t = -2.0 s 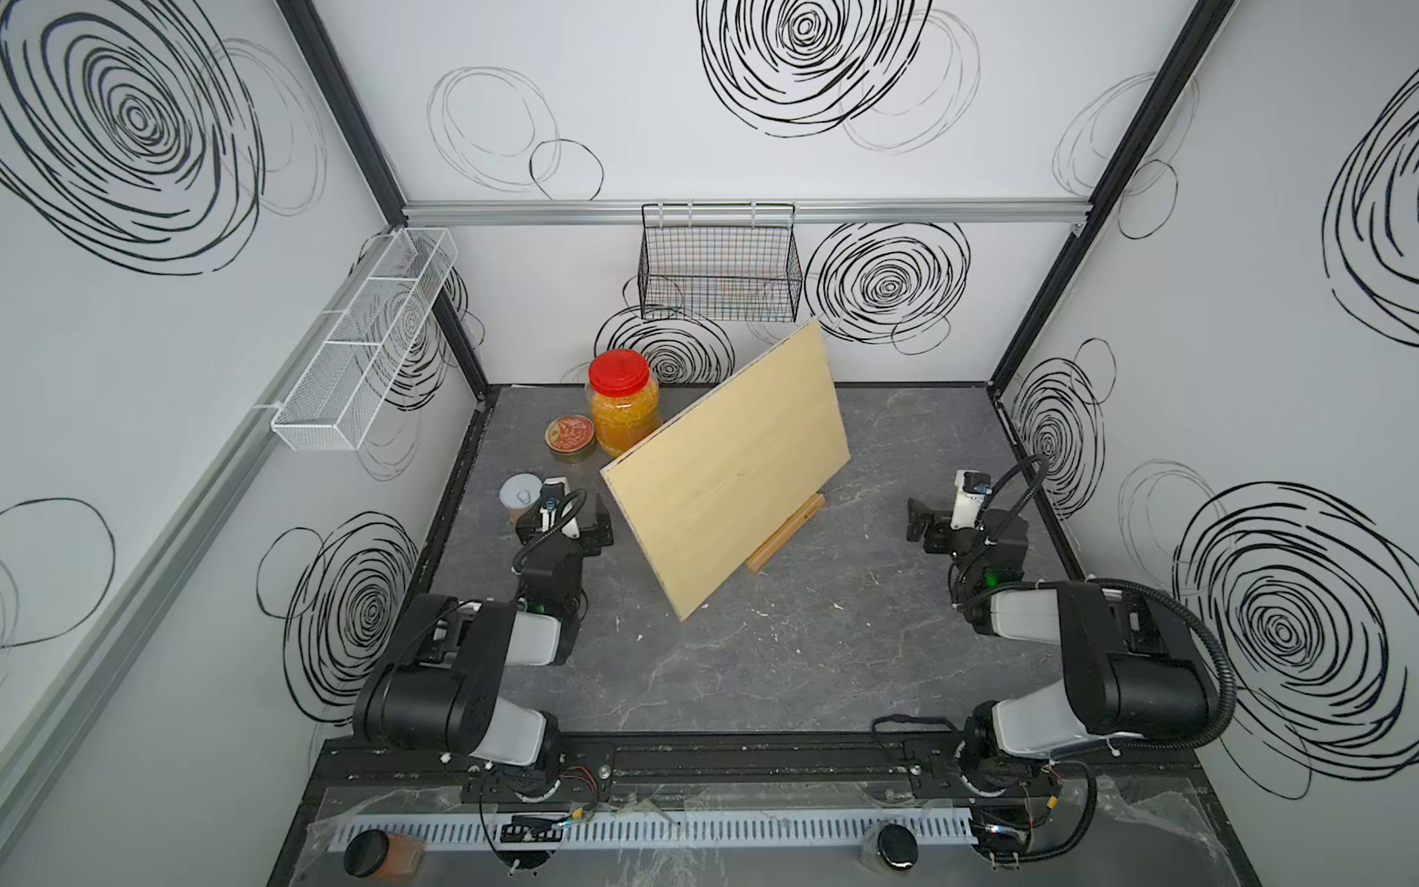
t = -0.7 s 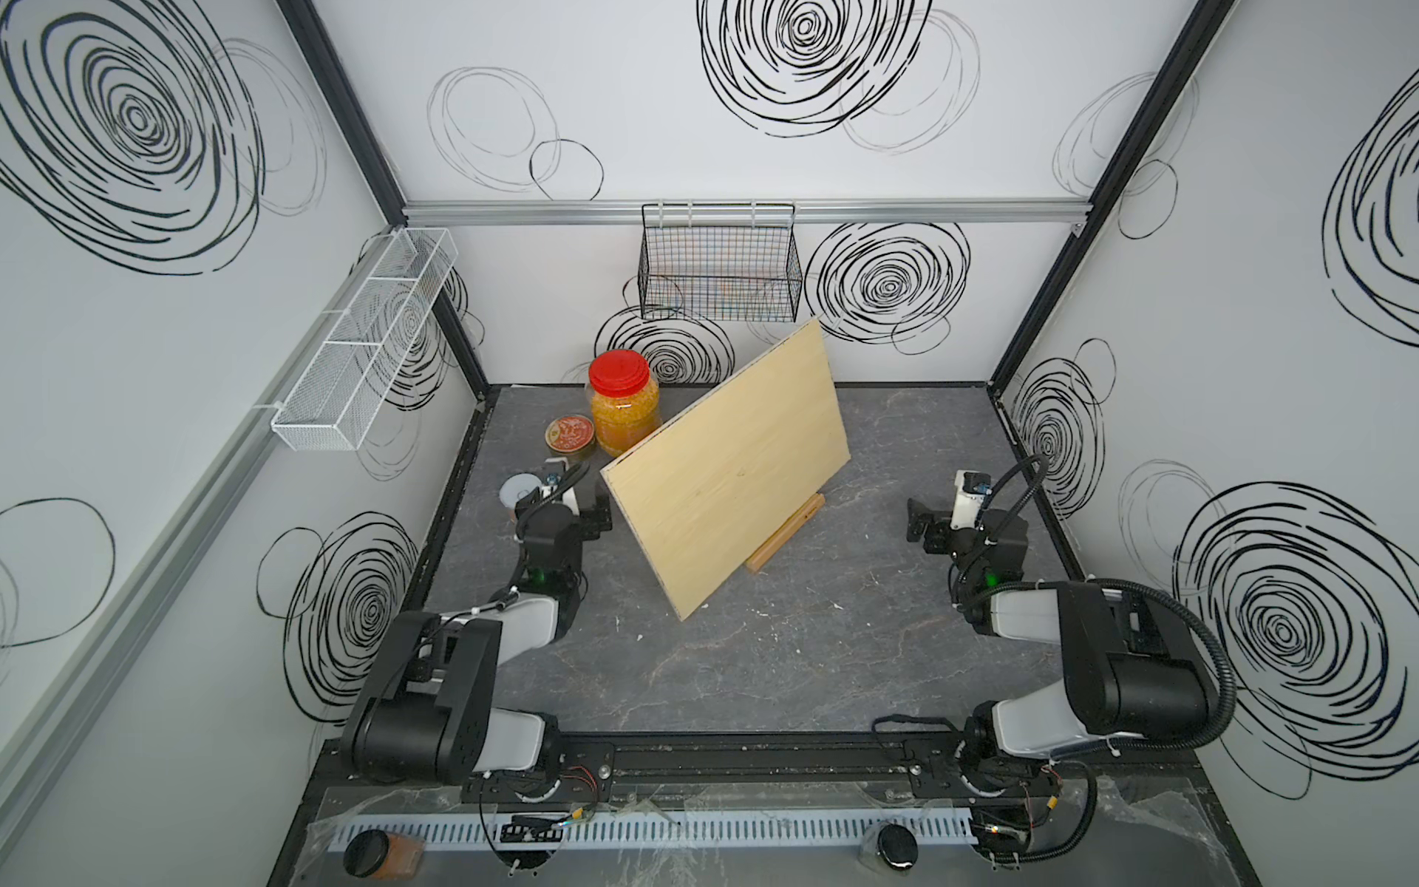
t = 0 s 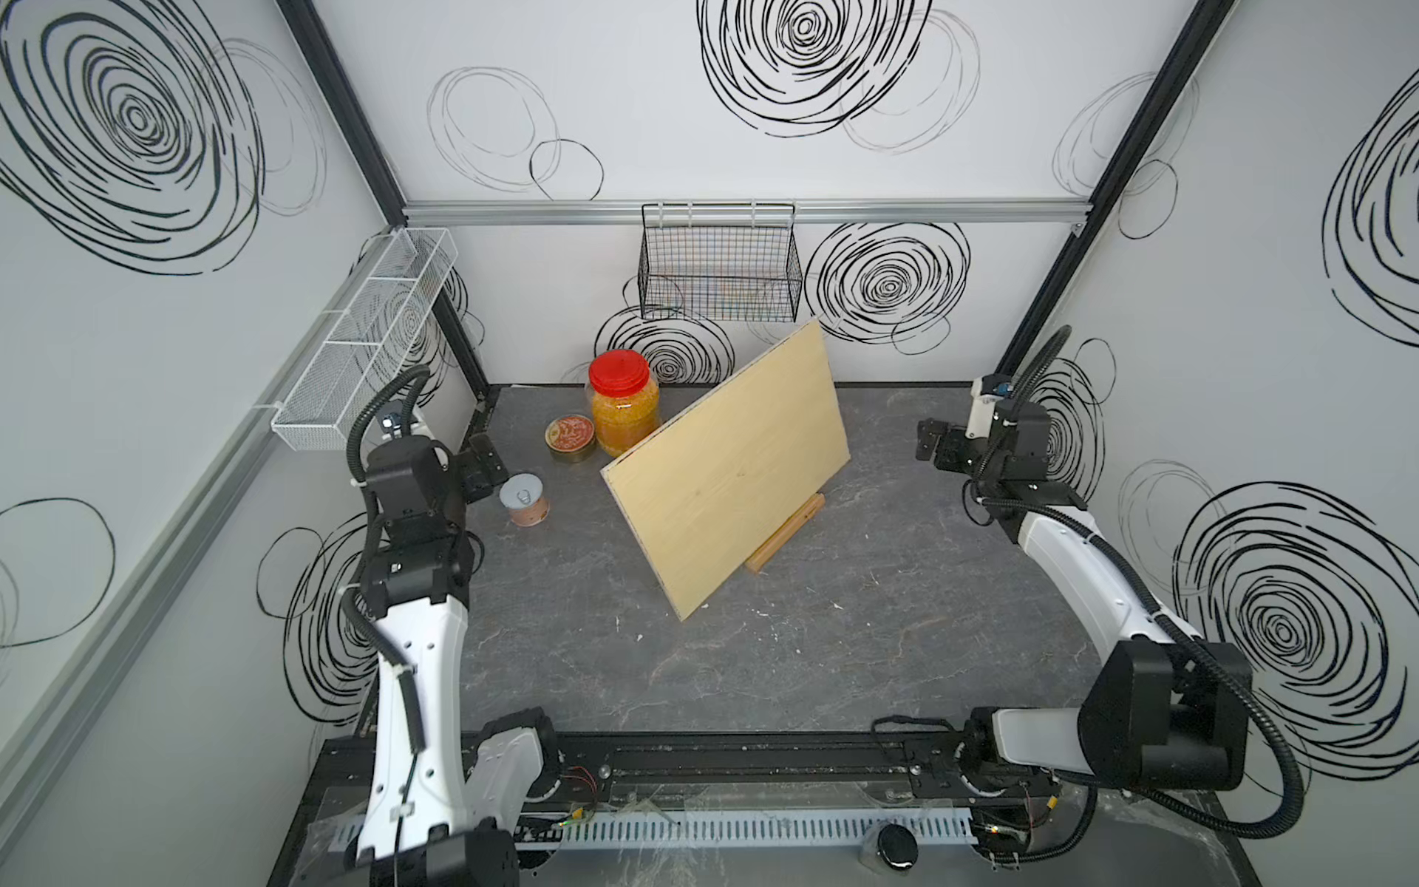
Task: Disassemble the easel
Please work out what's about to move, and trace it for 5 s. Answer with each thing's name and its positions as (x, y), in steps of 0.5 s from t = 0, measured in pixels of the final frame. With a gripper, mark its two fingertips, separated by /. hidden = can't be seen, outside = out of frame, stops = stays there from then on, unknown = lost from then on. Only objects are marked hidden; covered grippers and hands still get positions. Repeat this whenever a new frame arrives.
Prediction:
robot's left gripper: (414, 466)/(483, 440) (521, 488)/(588, 489) (599, 534)/(641, 542) (618, 530)/(647, 535) (634, 515)/(654, 521) (653, 517)/(668, 526) (658, 521)/(661, 523) (666, 522)/(669, 524) (666, 515)/(669, 516) (661, 505)/(664, 506) (656, 494)/(660, 495)
robot's right gripper: (919, 426)/(974, 435) (834, 436)/(880, 439) (827, 437)/(870, 444) (824, 446)/(864, 458) (824, 453)/(863, 466) (822, 458)/(859, 472) stops

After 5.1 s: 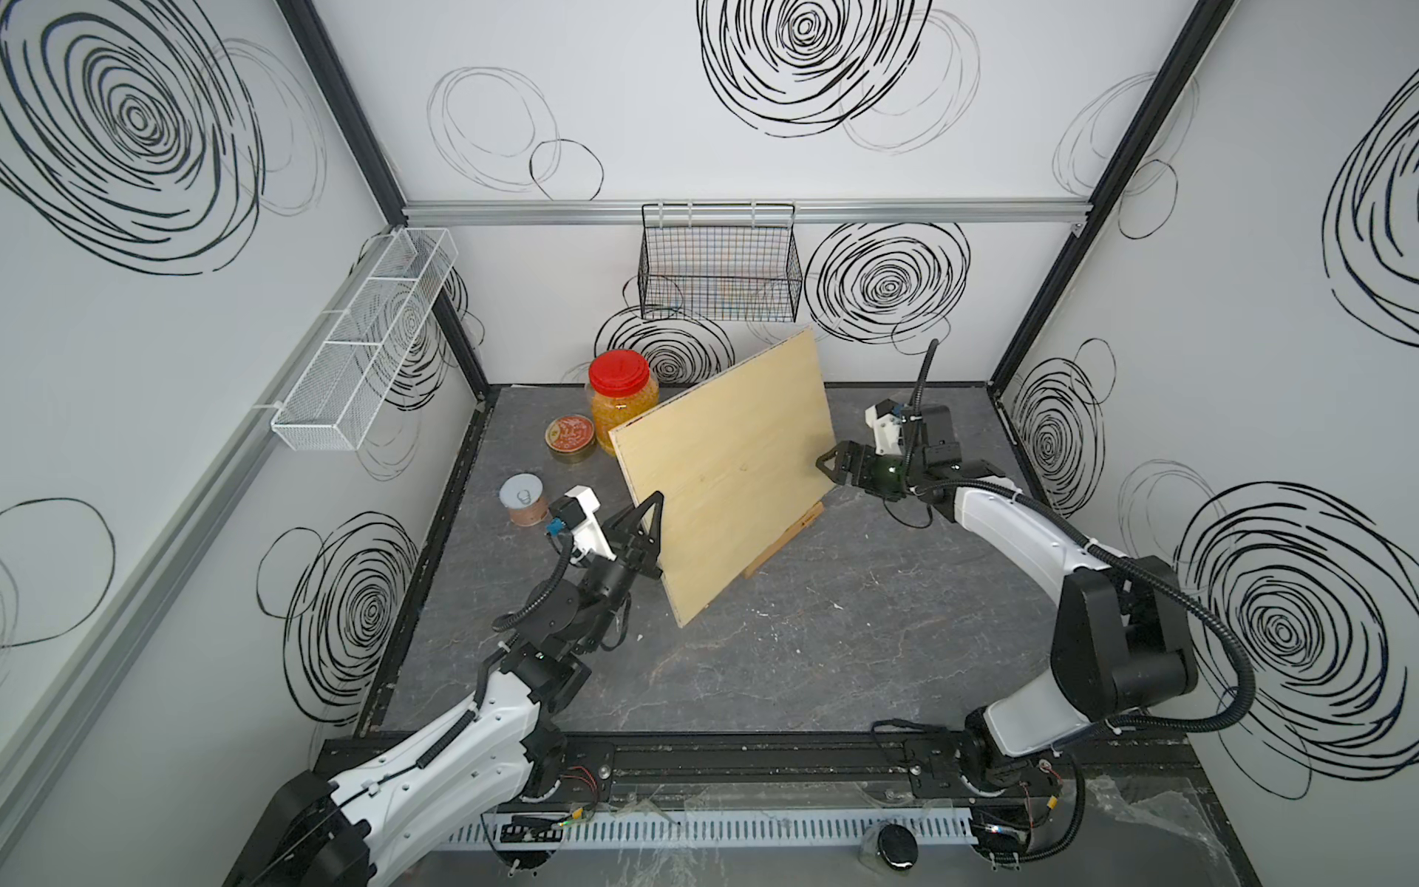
light wooden board: (730, 466) (737, 470) (746, 477) (755, 480) (765, 463) (775, 441) (793, 436) (811, 438) (836, 441) (874, 446) (918, 437)
robot's left gripper: (656, 493)/(659, 493) (653, 487)/(657, 487) (661, 489)/(665, 490) (670, 492)/(673, 493) (672, 471)/(676, 472) (669, 457)/(672, 455) (684, 452)/(686, 450) (691, 457)/(692, 455) (700, 456)/(700, 453) (734, 441)/(735, 432) (780, 438)/(786, 419)
robot's right gripper: (817, 463)/(853, 476) (825, 450)/(861, 463) (830, 453)/(866, 467) (841, 443)/(878, 457) (865, 454)/(900, 472) (883, 489)/(898, 519) (880, 480)/(882, 513) (881, 465)/(875, 482) (893, 470)/(890, 476) (931, 478)/(928, 486) (966, 476)/(962, 485)

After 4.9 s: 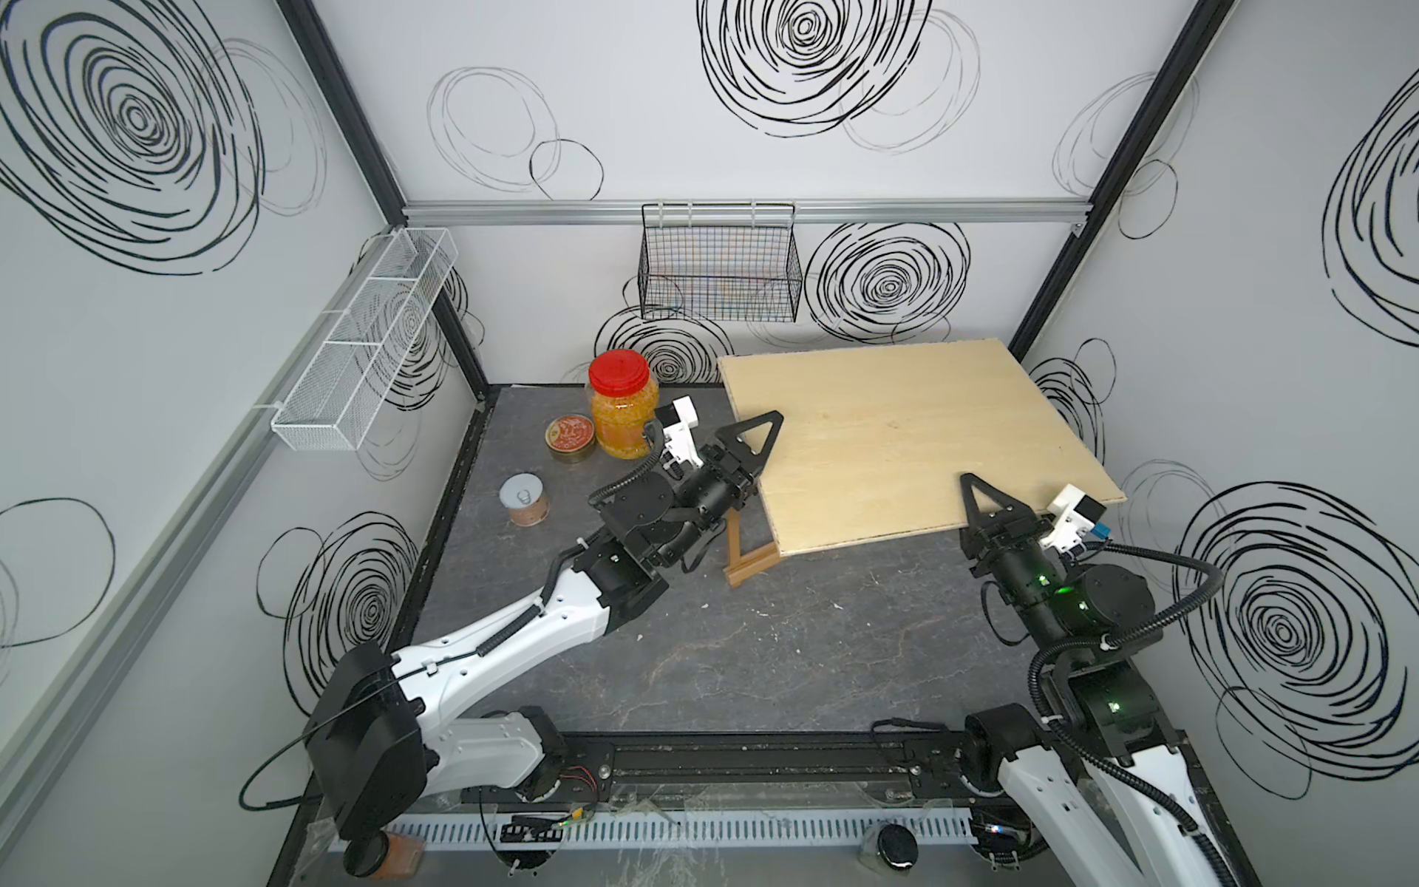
light wooden board: (916, 437) (929, 437) (948, 439) (969, 439) (976, 433) (945, 434) (901, 445) (898, 435) (891, 429) (886, 437) (883, 441)
robot's left gripper: (777, 435)/(781, 416) (771, 445)/(786, 428) (722, 422)/(735, 412) (689, 426)/(701, 417) (685, 430)/(699, 423) (694, 443)/(711, 437) (687, 457)/(707, 449) (674, 474)/(696, 466) (665, 481)/(690, 472) stops
robot's right gripper: (962, 475)/(957, 483) (972, 477)/(969, 486) (970, 474)/(969, 485) (1001, 463)/(999, 475) (1006, 448)/(1004, 460) (985, 444)/(985, 455) (945, 447)/(947, 458) (928, 442)/(930, 452) (912, 439)/(913, 449) (902, 458)/(909, 487) (911, 459)/(919, 494)

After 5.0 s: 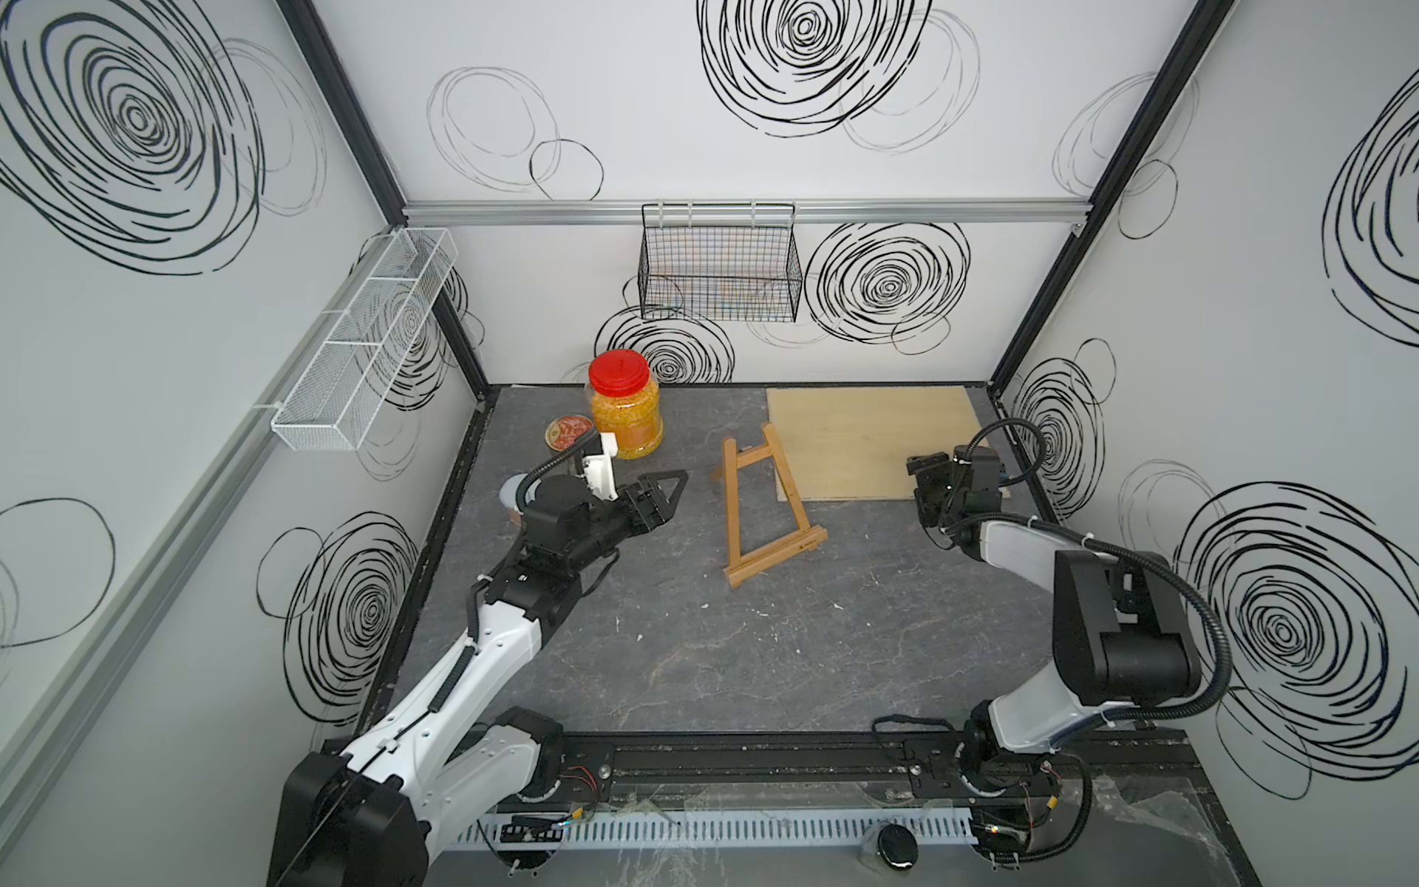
small wooden easel: (765, 508) (765, 508) (765, 508) (765, 508) (761, 506) (760, 518) (760, 534) (764, 546) (780, 545) (786, 531) (790, 522)
robot's left gripper: (658, 485)/(685, 475) (662, 475)/(689, 461) (683, 474)/(710, 459) (682, 478)/(710, 463) (678, 477)/(705, 462) (669, 475)/(696, 460) (664, 469)/(691, 454) (685, 463)/(712, 450) (728, 481)/(758, 478) (740, 486)/(771, 488) (728, 471)/(762, 481)
robot's right gripper: (910, 459)/(919, 494) (831, 462)/(864, 472) (776, 482)/(811, 472) (768, 489)/(796, 478) (774, 485)/(787, 478) (775, 493)/(784, 488) (771, 506)/(780, 499) (776, 513)/(785, 504) (790, 511)/(799, 501) (801, 496)/(812, 487) (810, 484)/(821, 476)

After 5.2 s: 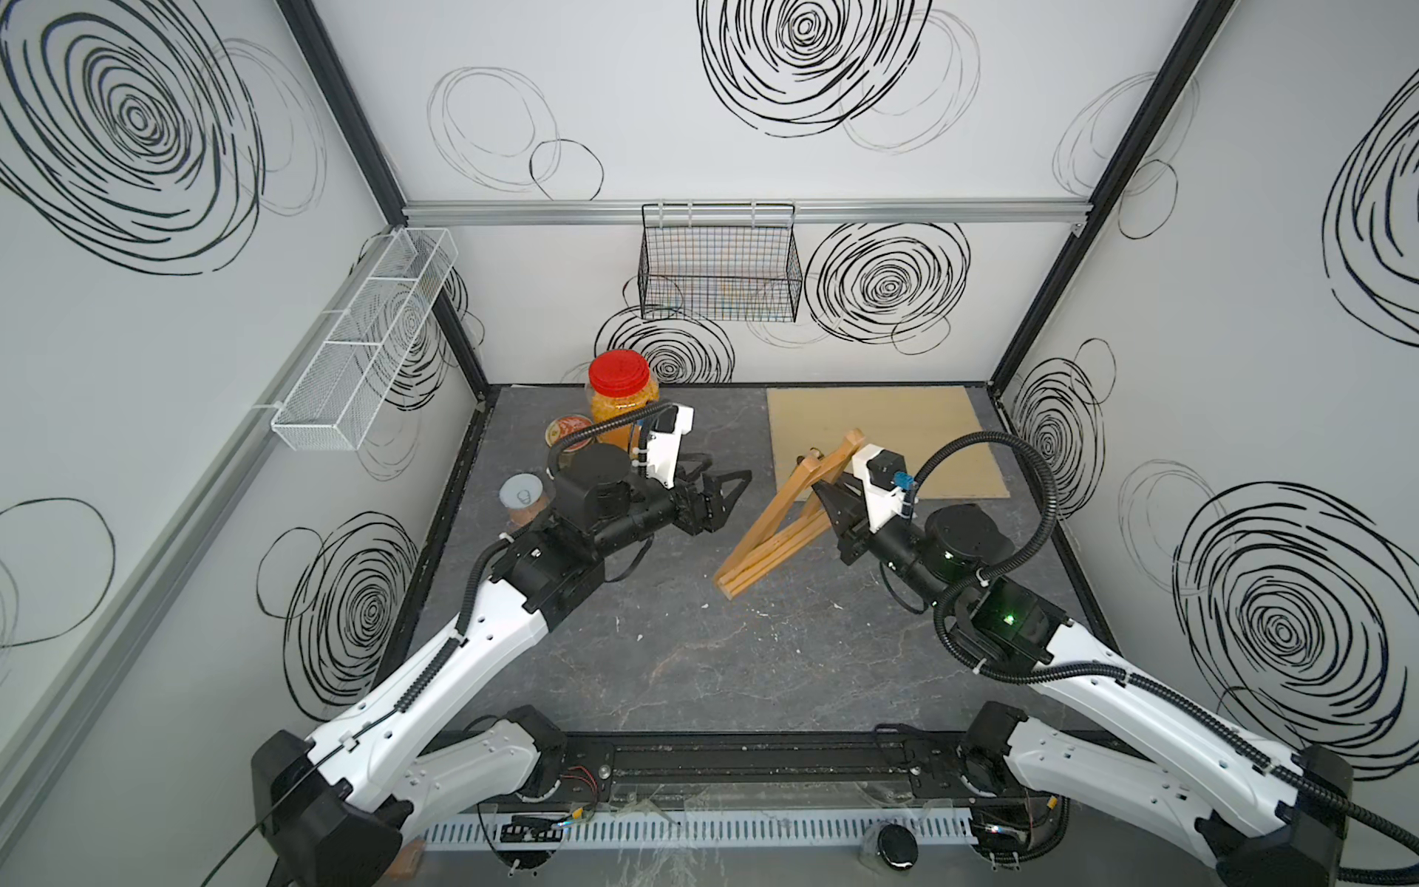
small wooden easel: (792, 519) (783, 517) (774, 512) (774, 514) (773, 518) (772, 526) (775, 547) (783, 572) (792, 597) (786, 598) (776, 597)
robot's left gripper: (712, 459)/(749, 475) (720, 472)/(758, 527) (764, 477)/(804, 528) (772, 469)/(803, 501) (773, 467)/(784, 475) (777, 484)/(787, 490) (762, 502)/(770, 503) (787, 544)/(795, 544) (785, 556)/(792, 555) (775, 561)/(782, 559) (748, 560)/(766, 556)
robot's right gripper: (812, 480)/(824, 472) (804, 481)/(815, 474) (795, 479)/(806, 471) (795, 481)/(806, 473) (796, 488)/(807, 480) (788, 498)/(817, 478) (824, 498)/(862, 485) (859, 511)/(895, 511) (852, 525)/(887, 526) (847, 530)/(882, 532) (844, 536)/(878, 538)

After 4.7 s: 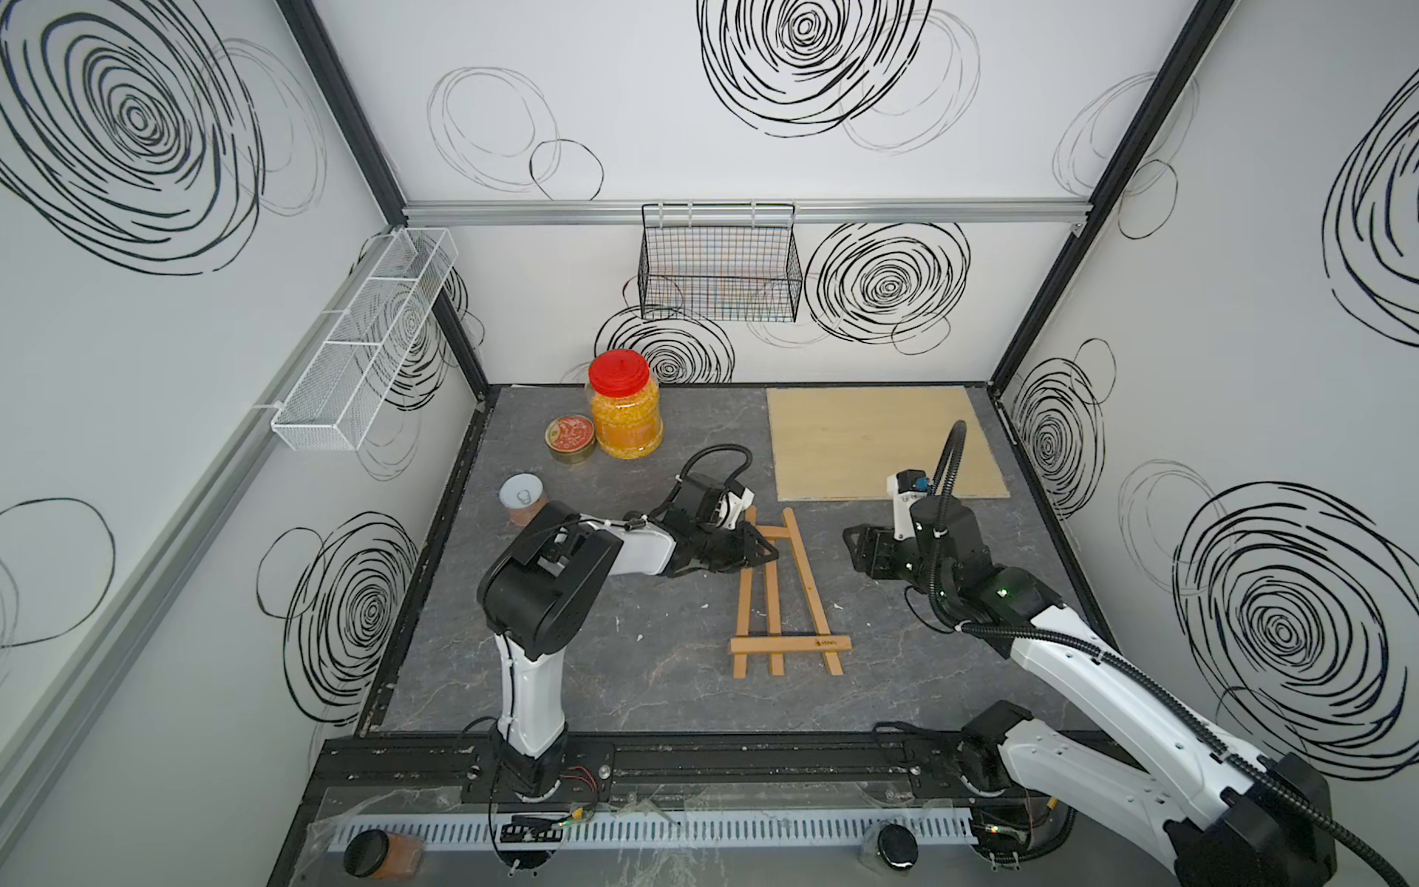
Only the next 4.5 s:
robot's left gripper: (770, 558)/(778, 556) (738, 556)/(760, 553) (697, 533)/(731, 530) (638, 477)/(679, 477) (564, 490)/(618, 489) (507, 511)/(566, 496) (518, 520)/(575, 507) (537, 511)/(593, 505) stops
robot's right gripper: (845, 533)/(880, 535) (845, 535)/(880, 537) (872, 510)/(912, 512) (914, 485)/(979, 492) (941, 497)/(1004, 511) (942, 508)/(1000, 525) (943, 507)/(1000, 523) (931, 506)/(985, 518) stops

